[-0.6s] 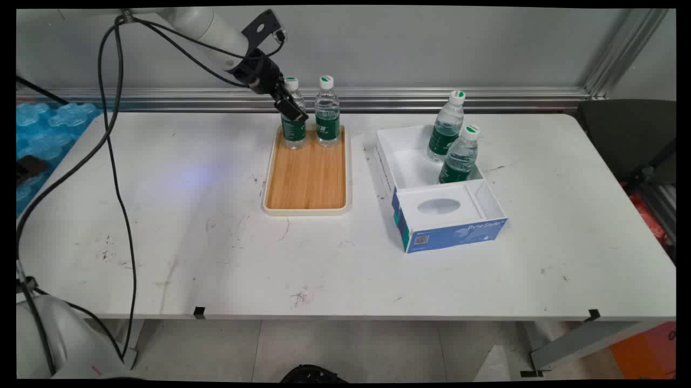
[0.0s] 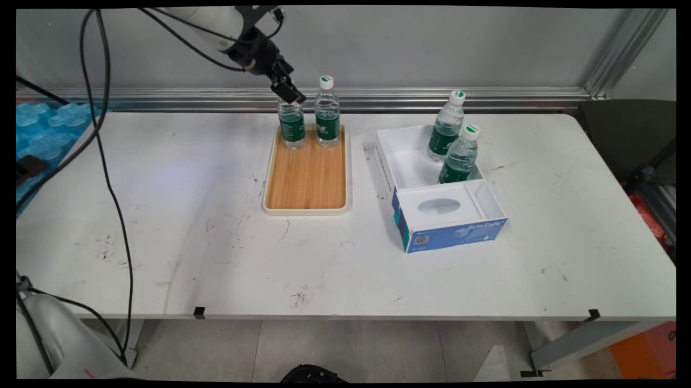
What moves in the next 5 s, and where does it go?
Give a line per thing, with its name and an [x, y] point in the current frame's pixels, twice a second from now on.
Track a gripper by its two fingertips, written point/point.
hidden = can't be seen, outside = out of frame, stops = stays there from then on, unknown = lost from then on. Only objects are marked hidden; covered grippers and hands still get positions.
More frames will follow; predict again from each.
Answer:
water bottle with green label: [459, 162] [459, 162] [459, 162] [459, 162] [459, 162] [459, 162] [459, 162] [460, 162] [459, 154] [447, 127] [393, 122]
robot gripper: [296, 105]/[303, 98] [331, 109]/[340, 103] [367, 114]/[376, 107] [402, 127]/[411, 119] [437, 146]/[444, 135] [453, 157]/[459, 146] [465, 167]/[469, 155] [469, 171]/[473, 160] [468, 162]/[472, 153] [455, 135]/[461, 126] [399, 131]/[406, 122]

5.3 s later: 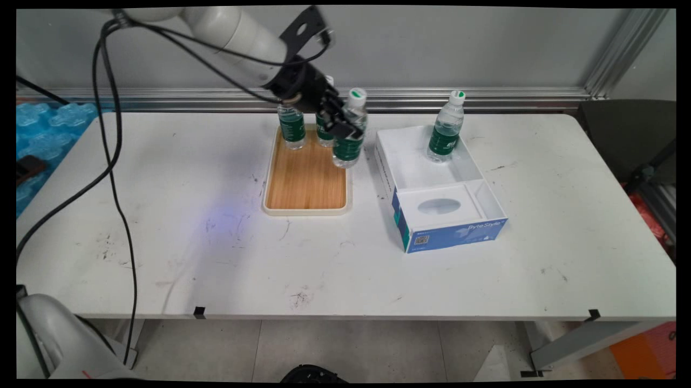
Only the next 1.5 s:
water bottle with green label: [350, 129] [341, 133] [332, 137] [326, 139]
robot gripper: [354, 139]/[361, 129] [344, 143]/[351, 133] [335, 147]/[341, 137] [328, 150]/[335, 139]

